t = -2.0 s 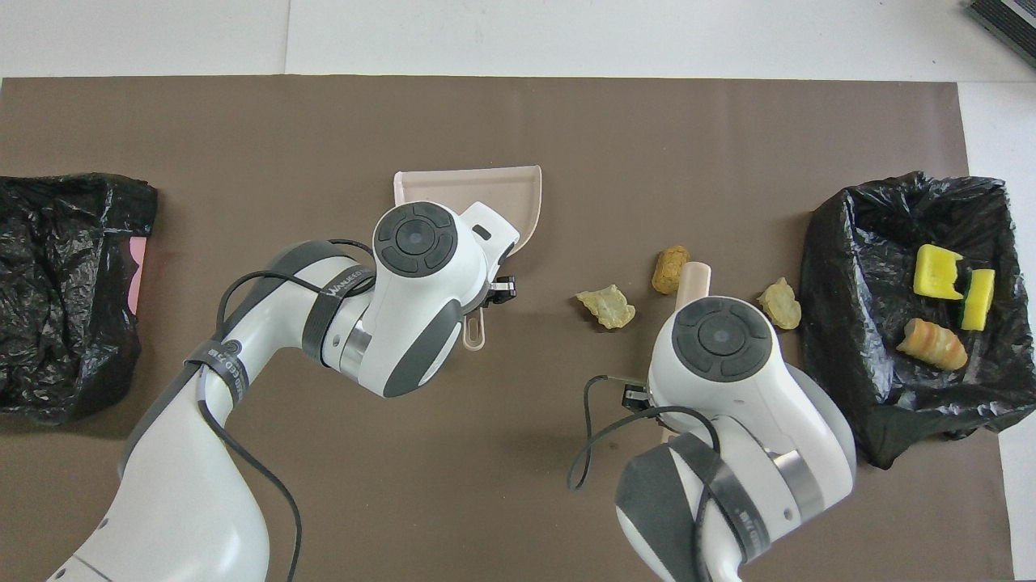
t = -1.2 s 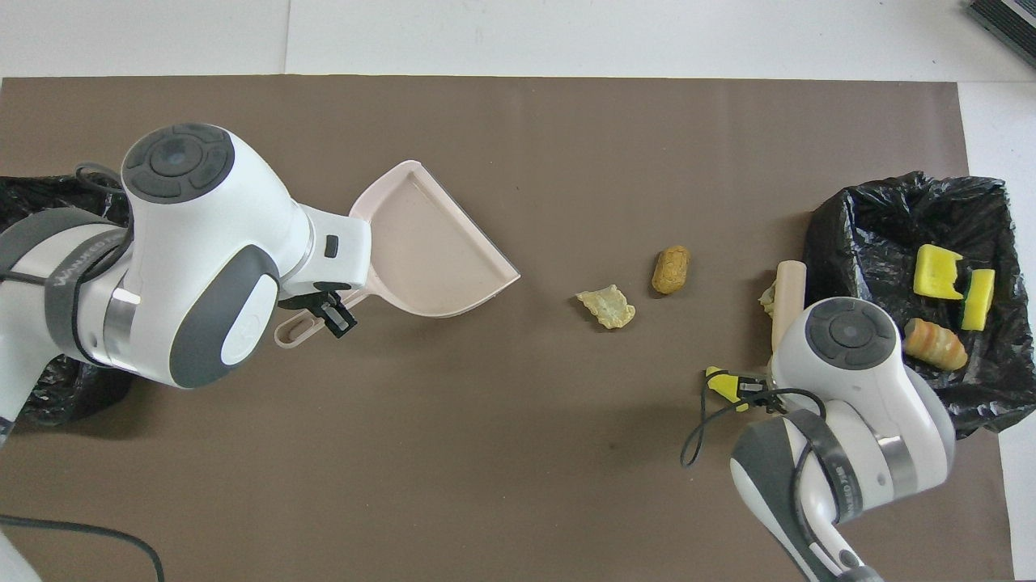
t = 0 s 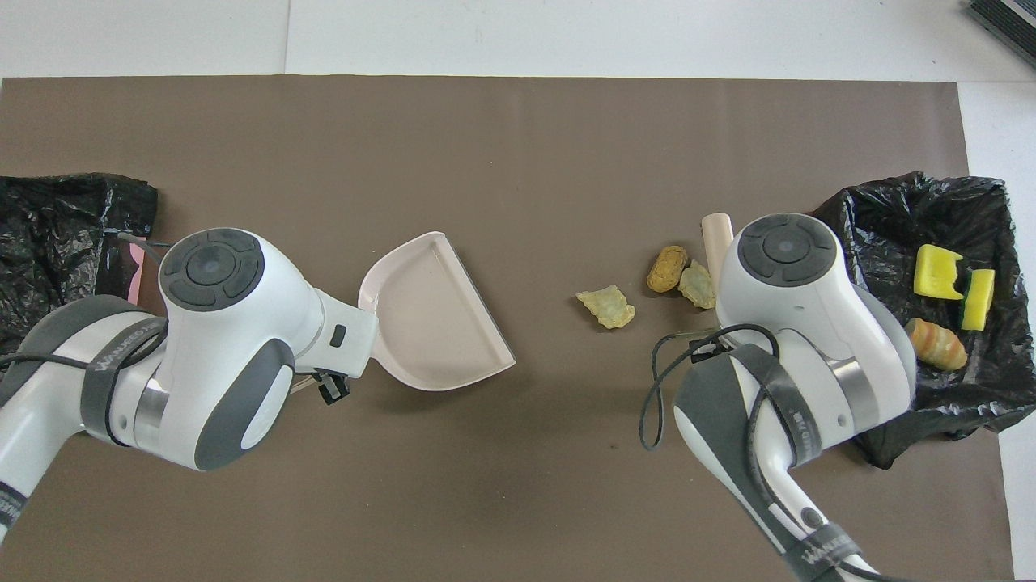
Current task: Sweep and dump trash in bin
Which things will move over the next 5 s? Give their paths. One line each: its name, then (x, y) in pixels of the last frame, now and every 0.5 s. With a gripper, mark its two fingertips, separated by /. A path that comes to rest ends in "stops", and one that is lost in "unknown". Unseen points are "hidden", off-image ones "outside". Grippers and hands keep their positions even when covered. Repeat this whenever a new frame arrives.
pale pink dustpan: (414, 323) (421, 323) (421, 325) (445, 332) stops
beige hand brush: (728, 314) (757, 317) (733, 320) (596, 344) (541, 370) (609, 362) (678, 372) (735, 417) (754, 455) (710, 440) (611, 395)
brown nugget: (667, 268) (667, 268) (661, 267) (531, 281) (455, 297) (448, 293) stops
small toy croissant: (605, 306) (605, 306) (605, 306) (542, 335) (482, 368) (474, 366) stops
small toy croissant: (698, 285) (698, 285) (691, 285) (557, 305) (482, 329) stops
yellow sponge scrap: hidden (728, 386) hidden hidden (728, 386) hidden hidden hidden (728, 385) (686, 368) (582, 329)
robot's left gripper: (344, 364)/(335, 345) (343, 364)/(336, 344) (351, 366)/(343, 347) (377, 377)/(369, 359) stops
robot's right gripper: (776, 359)/(758, 361) (746, 362)/(729, 366) (682, 368)/(666, 373) (616, 388)/(601, 393) (519, 435)/(502, 440) (591, 425)/(574, 428) (698, 422)/(679, 420) (746, 490)/(727, 484) (762, 533)/(743, 527) (710, 474)/(693, 469) (607, 439)/(590, 439)

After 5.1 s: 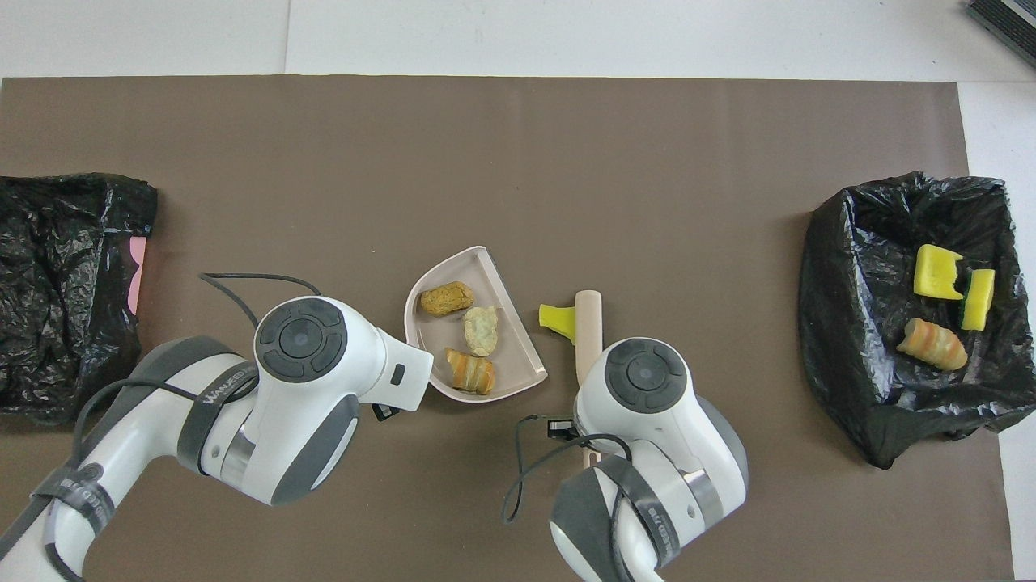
pale pink dustpan: (450, 335) (450, 335) (433, 322) (386, 287) (246, 222) (122, 238) (17, 265) (2, 315) hidden hidden hidden
beige hand brush: (589, 385) (531, 380) (546, 359) (554, 373) (486, 460) (457, 481) (445, 489) stops
brown nugget: (445, 299) (440, 299) (433, 273) (374, 238) (217, 171) hidden hidden hidden hidden hidden hidden
small toy croissant: (469, 372) (469, 373) (465, 353) (424, 313) (296, 241) hidden hidden hidden (0, 344) (16, 338) (16, 338)
small toy croissant: (479, 330) (462, 333) (434, 323) (382, 289) (243, 225) hidden hidden hidden hidden hidden (0, 265)
yellow sponge scrap: (559, 320) (484, 322) (464, 304) (410, 267) (268, 193) hidden hidden hidden (3, 304) stops
robot's left gripper: (383, 380)/(374, 362) (383, 381)/(373, 363) (375, 374)/(361, 360) (326, 326)/(308, 314) (196, 304)/(173, 295) (49, 325)/(25, 317) outside outside outside outside outside
robot's right gripper: (585, 434)/(569, 434) (538, 429)/(522, 432) (582, 408)/(565, 411) (562, 449)/(543, 452) (490, 532)/(472, 533) (468, 546)/(451, 547) (478, 534)/(421, 536) (517, 450)/(447, 447) (621, 356)/(548, 361) (782, 280)/(706, 286) (908, 247)/(824, 250)

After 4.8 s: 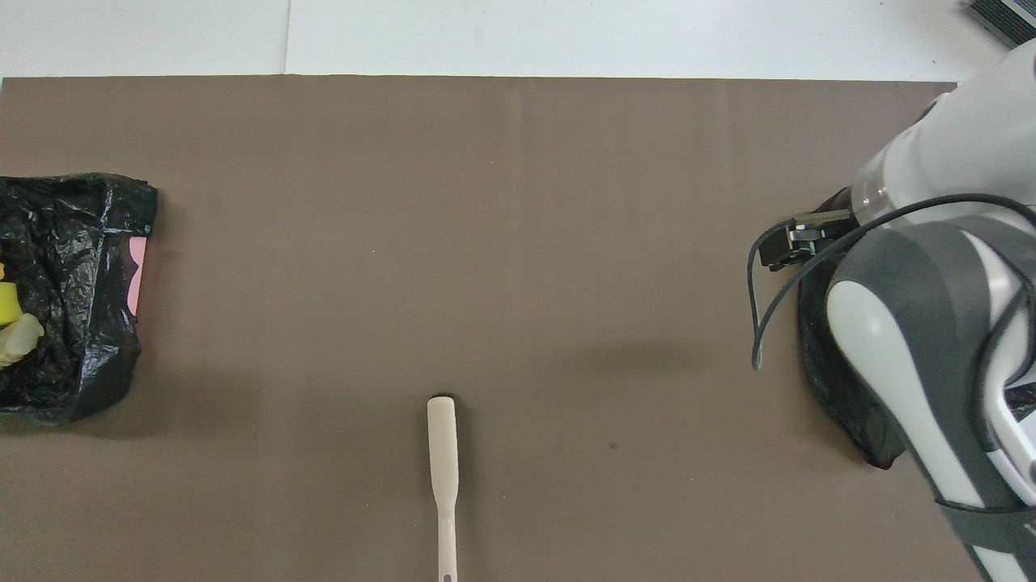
pale pink dustpan: hidden hidden (29, 197) (207, 144) (307, 140) (421, 180) (475, 218) (491, 235) (499, 252) stops
robot's left gripper: outside outside outside (168, 223)/(141, 214) (353, 244)/(327, 241) (455, 262)/(434, 261) (482, 283)/(461, 284) (507, 310)/(487, 311) (511, 306)/(460, 310) (445, 290)/(382, 298) (342, 282)/(274, 290)
robot's right gripper: (862, 252)/(781, 259) (995, 246)/(905, 246) outside/(954, 254) outside/(954, 259) (1031, 263)/(935, 258) stops

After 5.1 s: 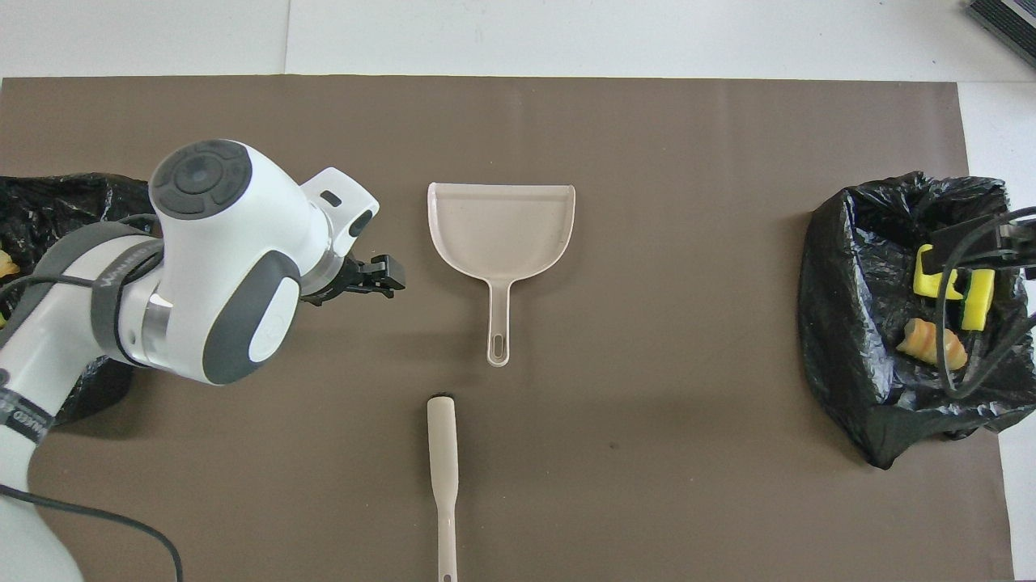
robot's left gripper: (316, 283)/(247, 290) (229, 281)/(153, 286) (160, 281)/(77, 283) (98, 279)/(5, 279) (69, 289)/outside (69, 290)/outside (48, 294)/outside (15, 299)/outside (39, 290)/outside stops

